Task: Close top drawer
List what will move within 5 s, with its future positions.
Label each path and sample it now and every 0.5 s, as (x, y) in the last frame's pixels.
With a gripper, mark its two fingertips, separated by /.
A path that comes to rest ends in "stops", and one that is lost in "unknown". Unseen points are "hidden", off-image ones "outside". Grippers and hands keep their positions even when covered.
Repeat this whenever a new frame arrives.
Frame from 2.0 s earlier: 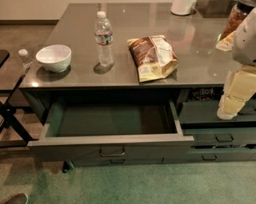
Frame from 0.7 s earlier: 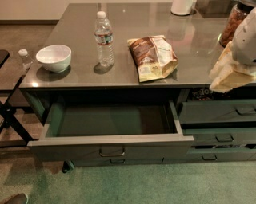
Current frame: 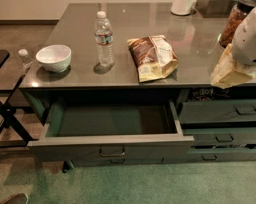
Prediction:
robot gripper with yellow fingers: (212, 80)/(213, 84) (212, 95)/(213, 99) (212, 110)/(214, 114) (208, 126)/(210, 130) (197, 142)/(198, 146) (188, 151)/(190, 154) (187, 152)/(188, 156) (177, 152)/(178, 156) (171, 149)/(172, 153) (170, 147)/(171, 151) (169, 146)/(171, 149)

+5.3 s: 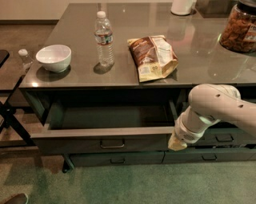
dark gray drawer with metal handle: (112, 124) (112, 120) (112, 116) (112, 113) stops
robot gripper with yellow fingers: (169, 145)/(170, 148) (171, 137)/(171, 155) (173, 129)/(172, 163) (173, 126)/(172, 166) (170, 136)/(170, 156) (168, 141)/(169, 148) (165, 140)/(166, 143) (162, 134)/(163, 137) (160, 131)/(161, 134) (160, 129)/(161, 132) (159, 127)/(160, 130)

